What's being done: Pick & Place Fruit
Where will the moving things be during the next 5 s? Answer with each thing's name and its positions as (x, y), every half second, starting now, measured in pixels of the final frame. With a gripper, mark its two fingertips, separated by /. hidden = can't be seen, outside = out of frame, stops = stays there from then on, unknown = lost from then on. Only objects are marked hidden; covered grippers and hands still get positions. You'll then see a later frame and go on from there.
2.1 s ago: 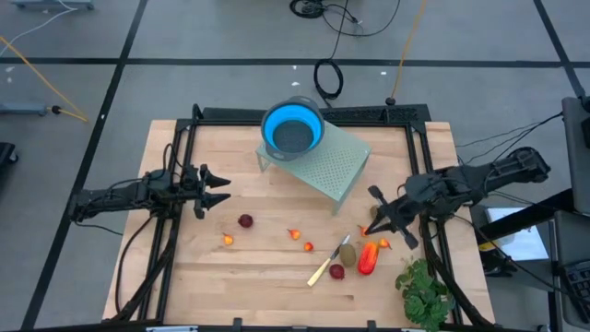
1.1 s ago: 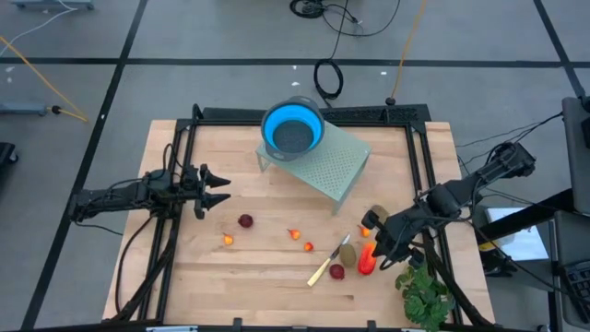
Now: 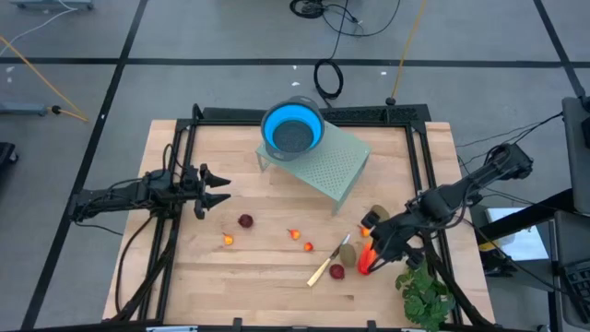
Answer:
robot's right gripper: (380, 259)/(372, 250) (379, 263)/(367, 251) (381, 264)/(365, 249) (380, 265)/(363, 250) (379, 265)/(363, 251) (379, 261)/(363, 248) (378, 264)/(362, 251) (375, 265)/(360, 252) (373, 264)/(361, 253) (373, 263)/(362, 252) (379, 260)/(368, 247)

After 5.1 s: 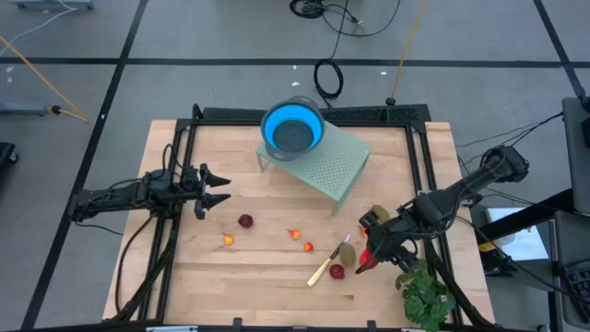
red-orange mango: (371, 254) (363, 255) (359, 258) (341, 245) (320, 229) (317, 220) (317, 212) (318, 205) stops
robot's left gripper: (231, 183)/(230, 196) (231, 183)/(230, 196) (231, 183)/(230, 196) (231, 183)/(230, 196) (231, 182)/(230, 195) (228, 177)/(226, 190) (228, 176)/(226, 190) (228, 176)/(226, 190) (228, 176)/(226, 190) (227, 173)/(225, 187) (226, 169)/(225, 181)
robot's right gripper: (380, 260)/(369, 247) (371, 261)/(362, 246) (365, 266)/(359, 251) (344, 257)/(339, 243) (322, 238)/(320, 225) (318, 217)/(313, 207) (322, 212)/(316, 204) (320, 211)/(316, 196) (318, 208)/(316, 190) (318, 208)/(316, 190) (316, 211)/(314, 197)

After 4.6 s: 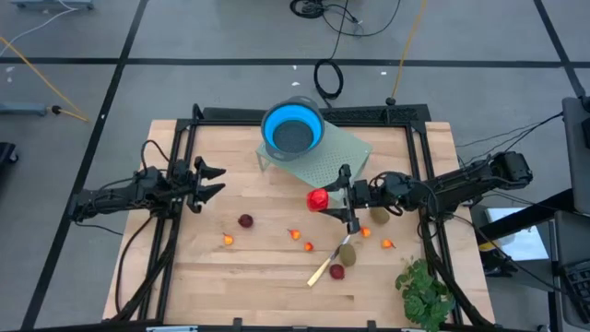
red-orange mango: (317, 200) (315, 204) (313, 206) (313, 207) (313, 209) (314, 211) stops
robot's left gripper: (226, 171)/(225, 185) (227, 169)/(226, 181) (235, 174)/(233, 187) (255, 181)/(253, 197) (280, 194)/(279, 212) (304, 202)/(305, 222) (307, 198)/(309, 217) (307, 197)/(310, 215) (323, 202)/(325, 221) stops
robot's right gripper: (317, 208)/(315, 191) (316, 211)/(314, 197) (314, 212)/(312, 199) (314, 213)/(312, 200) (315, 216)/(312, 203) (316, 219)/(313, 205) stops

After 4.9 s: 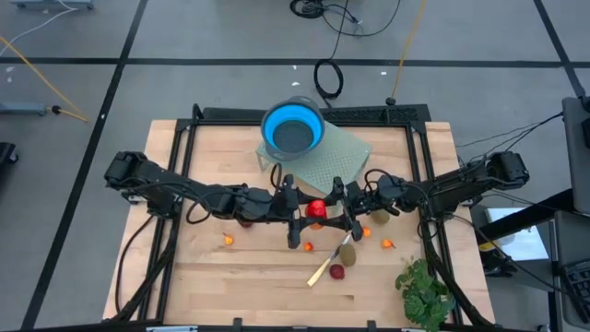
red-orange mango: (316, 214) (312, 215) (303, 210) (291, 201) (278, 192) (274, 178) (273, 157) (270, 131) (268, 119) (280, 114) (292, 110)
robot's left gripper: (323, 202)/(325, 216) (322, 203)/(324, 217) (305, 197)/(308, 212) (282, 180)/(287, 195) (279, 177)/(284, 192) (277, 167)/(283, 181) (281, 141)/(287, 156) (273, 110)/(279, 125) (272, 106)/(278, 120) (286, 103)/(290, 117) (298, 99)/(300, 114)
robot's right gripper: (317, 220)/(313, 206) (317, 223)/(312, 206) (320, 233)/(315, 218) (324, 240)/(320, 228) (324, 240)/(322, 234) (324, 239)/(322, 235) stops

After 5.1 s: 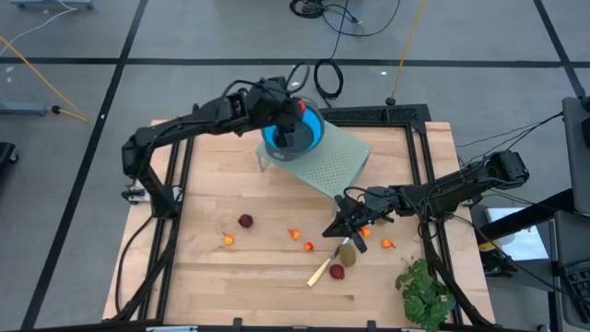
red-orange mango: (294, 110) hidden hidden hidden (291, 122) (291, 124) (290, 125) (289, 125) (288, 130) (286, 135) (286, 138)
robot's left gripper: (300, 101)/(301, 115) (299, 108)/(300, 122) (298, 110)/(299, 123) (298, 109)/(299, 122) (300, 111)/(302, 124) (300, 114)/(301, 126) (299, 115)/(301, 127) (298, 112)/(301, 127) (296, 107)/(299, 123) (280, 94)/(288, 112) (258, 109)/(268, 125)
robot's right gripper: (322, 235)/(322, 235) (321, 234)/(321, 234) (333, 224)/(333, 224) (355, 214)/(355, 214) (365, 209)/(365, 209) stops

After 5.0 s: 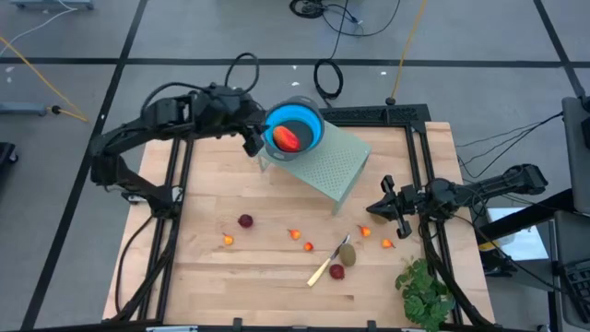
robot's left gripper: (258, 109)/(268, 125) (245, 130)/(256, 145) (233, 150)/(245, 164) (225, 173)/(237, 186) (223, 193)/(235, 206) (226, 194)/(237, 207) (235, 198)/(244, 212) (235, 207)/(244, 221) (238, 201)/(245, 216) (241, 195)/(247, 210) (240, 193)/(248, 212)

